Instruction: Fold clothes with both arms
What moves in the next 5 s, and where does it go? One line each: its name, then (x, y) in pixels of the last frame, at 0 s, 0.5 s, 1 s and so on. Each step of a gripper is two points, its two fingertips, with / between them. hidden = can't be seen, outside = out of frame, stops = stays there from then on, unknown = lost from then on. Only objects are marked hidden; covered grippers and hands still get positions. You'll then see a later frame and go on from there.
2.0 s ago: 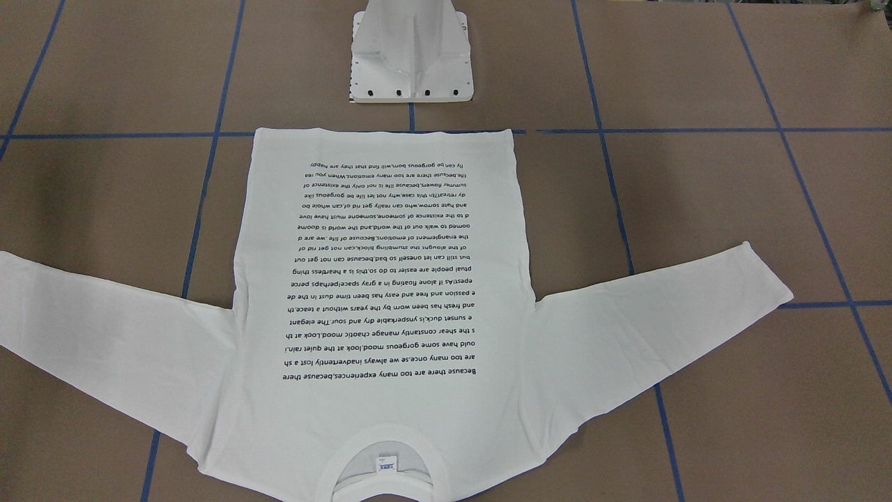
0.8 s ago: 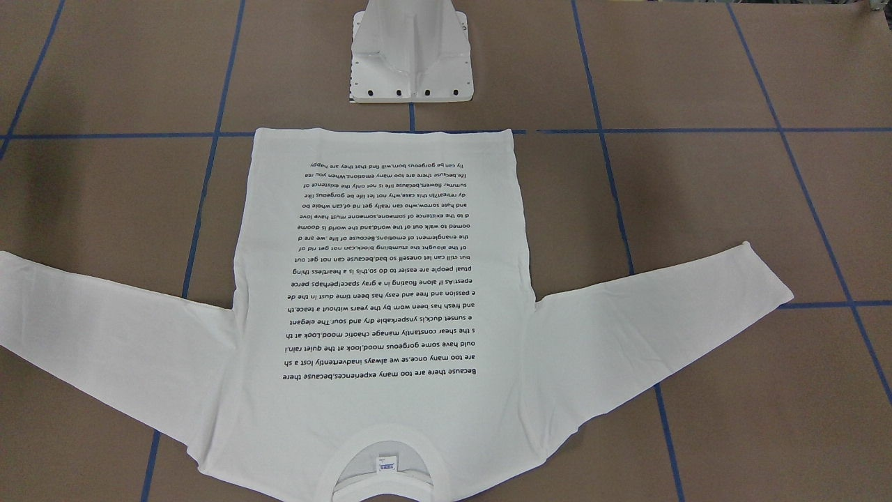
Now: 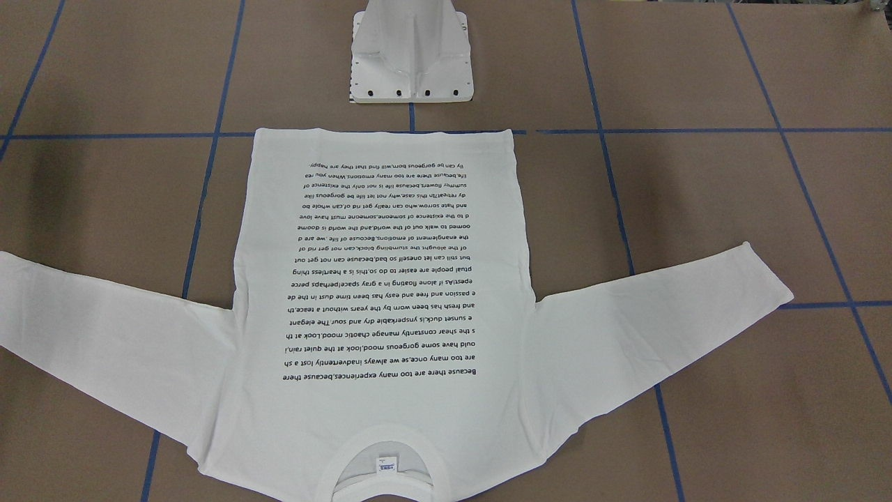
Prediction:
white long-sleeve shirt with black text: (382, 321) (382, 321) (382, 321) (382, 321) (382, 321) (382, 321) (384, 321) (405, 324) (420, 325) (429, 323) (429, 323)
robot's right gripper: outside outside outside outside outside outside (53, 286)/(53, 286) (255, 296)/(255, 296) (449, 278)/(449, 278) (516, 256)/(515, 256) (517, 271)/(515, 271)

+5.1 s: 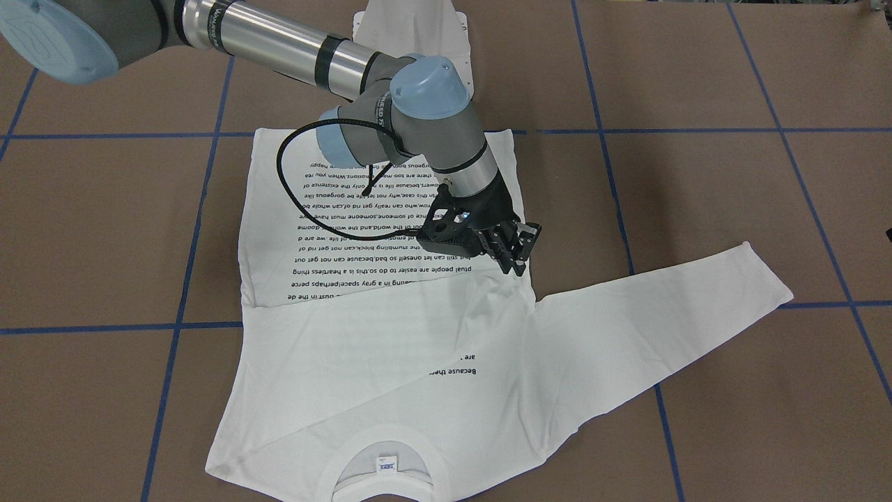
robot's left gripper: outside/(889, 239) (858, 257)/(814, 246) (806, 270)/(769, 264) (793, 282)/(758, 277) (787, 284)/(758, 280) (778, 286)/(770, 286) (788, 291)/(770, 290) (803, 299)/(776, 298) (802, 299)/(776, 297) (800, 296)/(773, 295) (792, 295)/(768, 293)
robot's right gripper: (517, 273)/(514, 272) (542, 269)/(502, 264) (480, 279)/(436, 270) (436, 278)/(396, 269) (390, 280)/(353, 269) (369, 284)/(333, 271) (362, 288)/(326, 274) (355, 291)/(320, 276) (351, 292)/(317, 277) stops

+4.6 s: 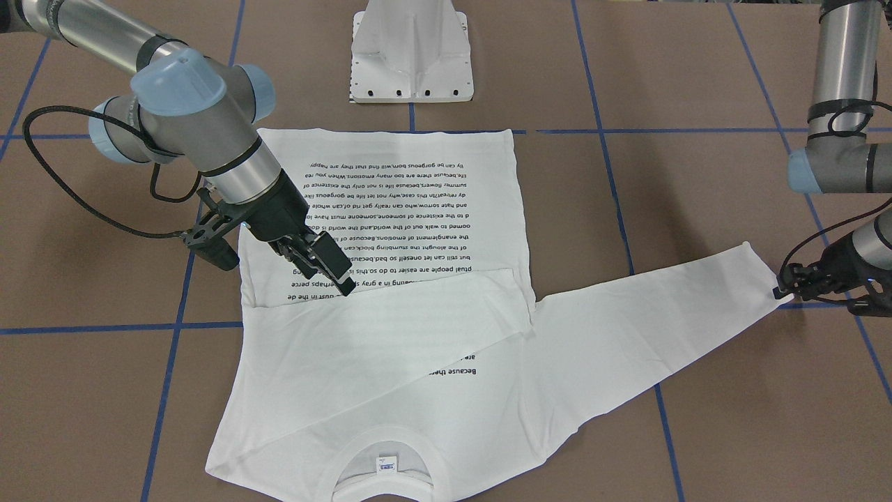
white long-sleeve shirt with black text: (429, 323) (428, 323) (424, 323) (410, 323) (396, 322) (387, 322) stops
robot's left gripper: (797, 296)/(771, 294) (781, 294)/(769, 293) (750, 284)/(749, 284) (653, 272)/(652, 272) (462, 250)/(461, 250) (348, 274)/(347, 274) (311, 303)/(310, 303) (284, 299)/(283, 299) (259, 298)/(258, 298) (272, 303)/(236, 300) (346, 277)/(293, 273)
robot's right gripper: (348, 293)/(314, 277) (347, 293)/(313, 278) (329, 294)/(296, 277) (201, 300)/(172, 280) (100, 292)/(72, 276) (67, 277)/(40, 265) (65, 275)/(39, 264) (65, 274)/(39, 263) (65, 274)/(39, 263) (69, 274)/(43, 262) (131, 252)/(104, 241)

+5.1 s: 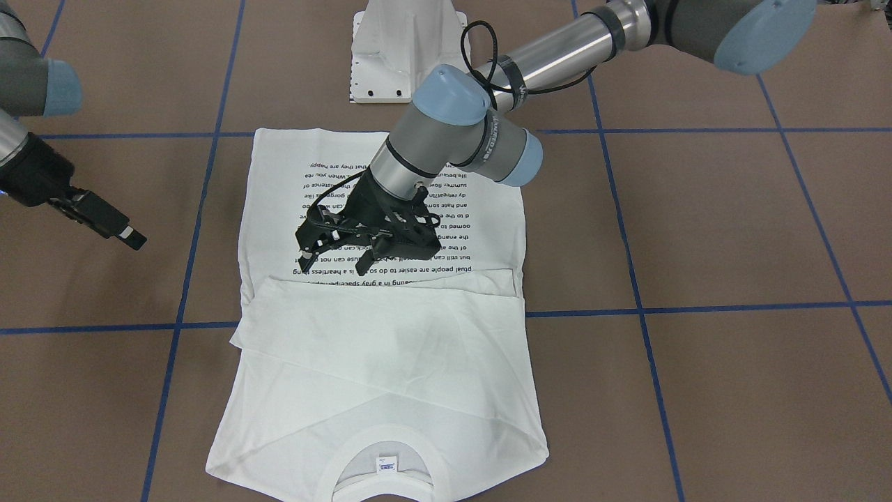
robot's left gripper: (354, 275)/(303, 270) (467, 235)/(425, 226) (528, 194)/(491, 184) (549, 172)/(512, 162) (550, 172)/(512, 162) (547, 172)/(509, 164) (547, 172)/(510, 164) (523, 162)/(491, 162) (514, 147)/(484, 151) (513, 137)/(486, 142) (509, 137)/(492, 140)
robot's right gripper: (140, 247)/(112, 237) (219, 192)/(189, 185) (267, 159)/(240, 149) (285, 138)/(262, 128) (280, 139)/(258, 128) (275, 139)/(257, 129) (267, 135)/(266, 134) (270, 129)/(270, 129) stops

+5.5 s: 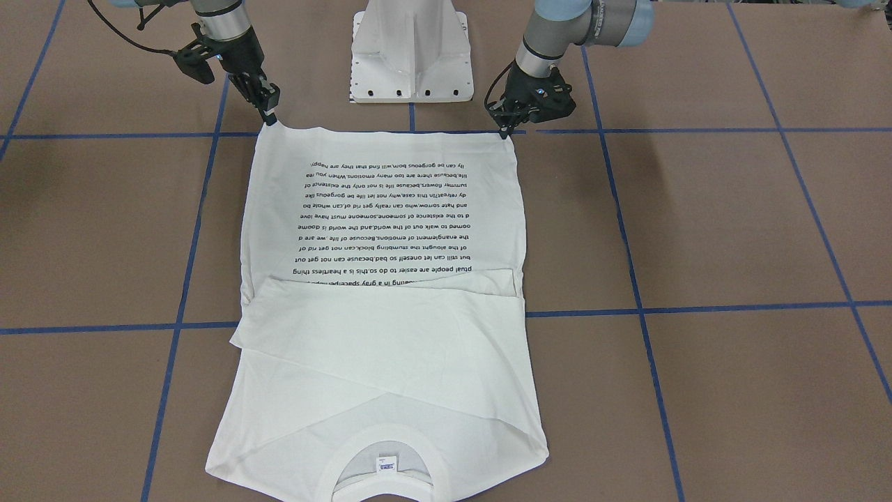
white long-sleeve shirt with black text: (381, 321) (395, 296) (401, 281) (404, 274) (403, 289) (404, 305) (406, 320) (408, 335) (411, 351) (413, 365) (414, 374)
robot's left gripper: (501, 133)/(500, 133) (509, 100)/(508, 100) (509, 84)/(508, 84) (505, 73)/(504, 73) (514, 120)/(514, 120) (529, 248)/(528, 248) (551, 338)/(550, 338) (551, 371)/(550, 371) (557, 378)/(556, 378) (570, 388)/(569, 388) (588, 394)/(587, 394)
robot's right gripper: (274, 123)/(273, 123) (282, 109)/(281, 109) (296, 84)/(295, 84) (300, 73)/(299, 73) (262, 115)/(261, 114) (247, 214)/(246, 214) (233, 300)/(232, 300) (252, 358)/(251, 358) (247, 388)/(246, 387) (239, 402)/(238, 401) (247, 410)/(246, 410)

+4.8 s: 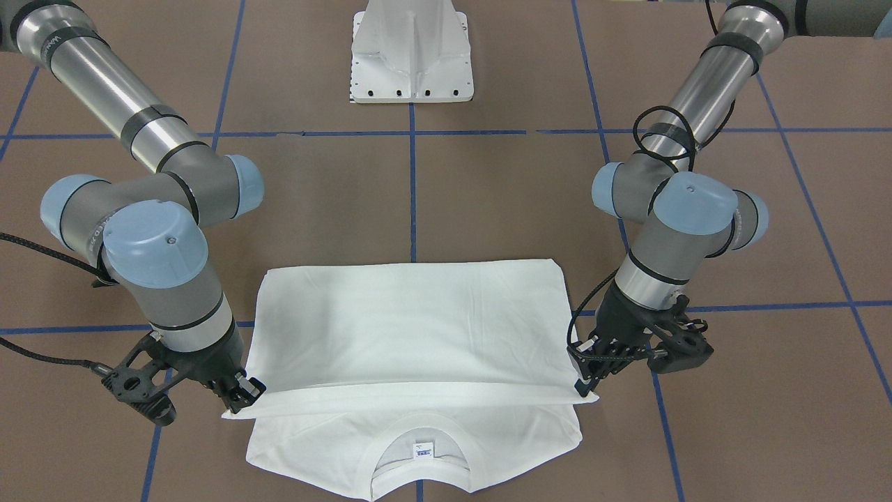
white long-sleeve shirt with black text: (414, 374) (414, 374) (414, 374) (414, 374) (414, 374) (414, 374) (403, 359) (373, 320) (332, 236) (323, 206) (320, 186)
robot's left gripper: (582, 392)/(581, 393) (592, 395)/(589, 396) (592, 397)/(585, 398) (593, 396)/(580, 398) (594, 396)/(581, 398) (595, 395)/(583, 398) (596, 394)/(583, 397) (579, 366)/(566, 367) (538, 254)/(522, 254) (482, 185)/(461, 188) (464, 182)/(443, 186)
robot's right gripper: (238, 406)/(237, 405) (252, 411)/(250, 409) (261, 412)/(242, 400) (271, 339)/(244, 321) (282, 298)/(257, 278) (282, 292)/(268, 281) (279, 283)/(278, 283) (267, 203)/(266, 203) (287, 97)/(286, 96) (292, 60)/(291, 59) (296, 46)/(294, 46)

